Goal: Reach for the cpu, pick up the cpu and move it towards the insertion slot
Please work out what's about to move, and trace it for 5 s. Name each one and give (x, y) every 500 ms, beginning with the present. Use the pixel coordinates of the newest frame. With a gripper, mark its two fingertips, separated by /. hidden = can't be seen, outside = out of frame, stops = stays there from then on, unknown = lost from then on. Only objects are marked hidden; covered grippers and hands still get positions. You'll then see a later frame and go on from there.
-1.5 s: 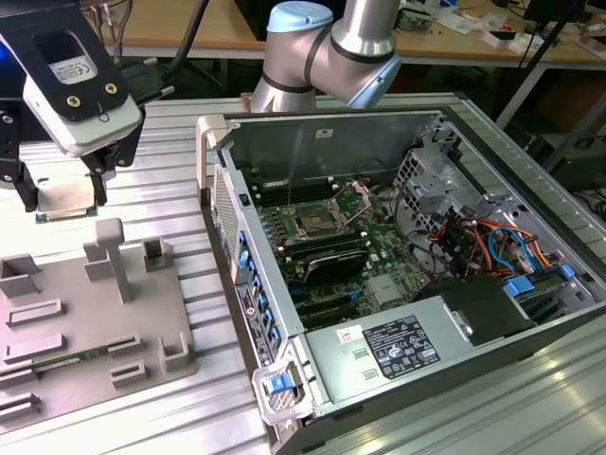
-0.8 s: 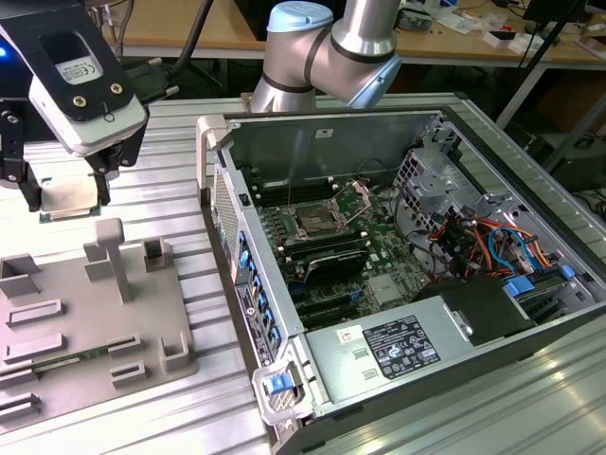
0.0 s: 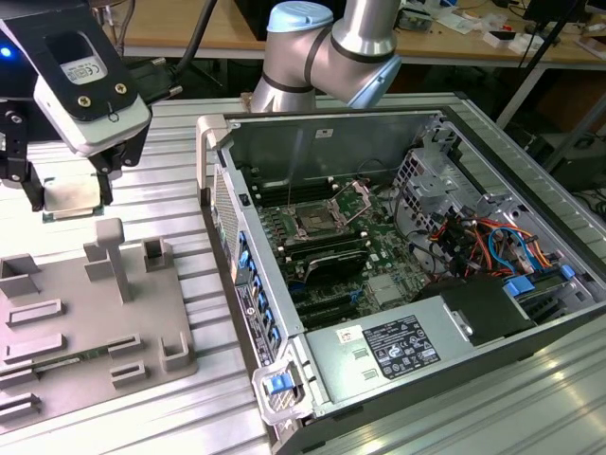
square silver CPU: (72, 197) (74, 197) (76, 197) (78, 196) (87, 195) (90, 195) (94, 194) (98, 194) (103, 194) (108, 193) (114, 192)
gripper: (94, 201)/(35, 209) (96, 201)/(37, 208) (98, 200)/(39, 208) (101, 200)/(42, 208) (108, 199)/(50, 207) (112, 199)/(55, 206) (115, 198)/(58, 206) (118, 198)/(62, 205) (123, 197)/(67, 205) (127, 197)/(71, 204) (132, 196)/(77, 203)

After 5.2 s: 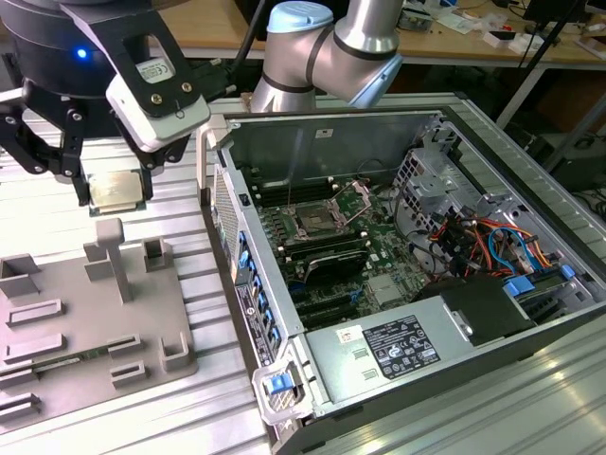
square silver CPU: (116, 191) (123, 191) (129, 190) (135, 190) (141, 189) (147, 189) (165, 187) (186, 185) (195, 184) (202, 183) (208, 182)
gripper: (134, 196)/(79, 203) (143, 195)/(89, 202) (148, 194)/(95, 201) (153, 193)/(100, 200) (158, 193)/(105, 200) (163, 192)/(111, 199) (170, 191)/(119, 198) (201, 187)/(153, 193) (210, 186)/(163, 192) (216, 185)/(169, 191) (221, 184)/(175, 190)

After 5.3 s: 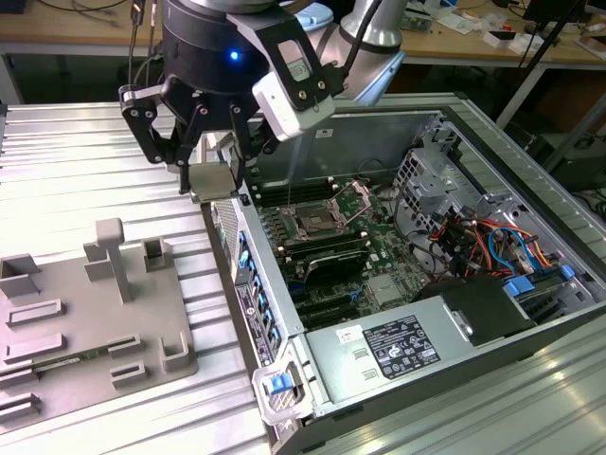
square silver CPU: (212, 182) (224, 181) (237, 179) (249, 178) (262, 176) (270, 175) (277, 172) (283, 169) (287, 167) (291, 164) (296, 162)
gripper: (225, 184)/(179, 190) (231, 183)/(186, 189) (245, 181)/(202, 187) (257, 180)/(214, 185) (268, 179)/(226, 184) (279, 177)/(238, 182) (285, 173)/(245, 178) (290, 170)/(251, 175) (295, 168)/(257, 173) (298, 166)/(260, 171) (302, 164)/(265, 168)

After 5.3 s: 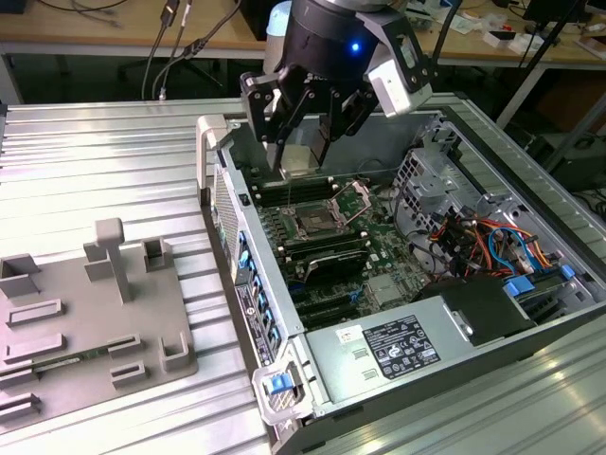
square silver CPU: (298, 160) (303, 157) (309, 155) (316, 153) (325, 152) (330, 151) (334, 150) (338, 149) (342, 144) (346, 140) (350, 136)
gripper: (305, 163)/(268, 167) (308, 159)/(272, 164) (314, 156)/(278, 160) (320, 155)/(284, 159) (328, 154)/(294, 158) (335, 154)/(301, 157) (339, 153)/(306, 156) (341, 151)/(308, 154) (342, 146)/(309, 149) (346, 142)/(314, 145) (353, 137)/(322, 140)

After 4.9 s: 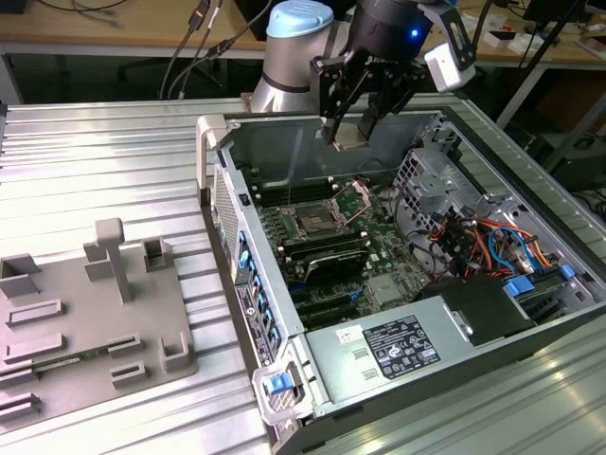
square silver CPU: (349, 136) (353, 133) (356, 129) (359, 125) (361, 121) (360, 119) (358, 117) (357, 115) (355, 114) stops
gripper: (351, 138)/(321, 141) (357, 134)/(327, 136) (361, 130)/(332, 132) (363, 127)/(335, 129) (364, 124)/(336, 126) (362, 121)/(334, 123) (361, 120)/(333, 121) (360, 119)/(332, 120) (359, 118)/(331, 119) (357, 117)/(329, 118) (355, 115)/(326, 115)

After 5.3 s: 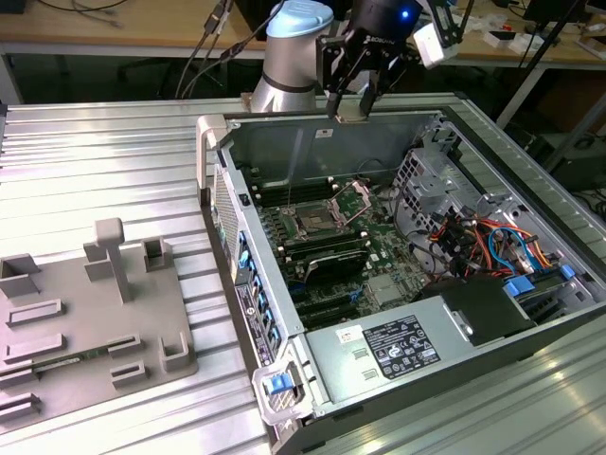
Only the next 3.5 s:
square silver CPU: (350, 110) (344, 112) (339, 115) stops
gripper: (353, 113)/(325, 114) (346, 115)/(317, 115) (343, 118)/(315, 119) (338, 118)/(310, 120) stops

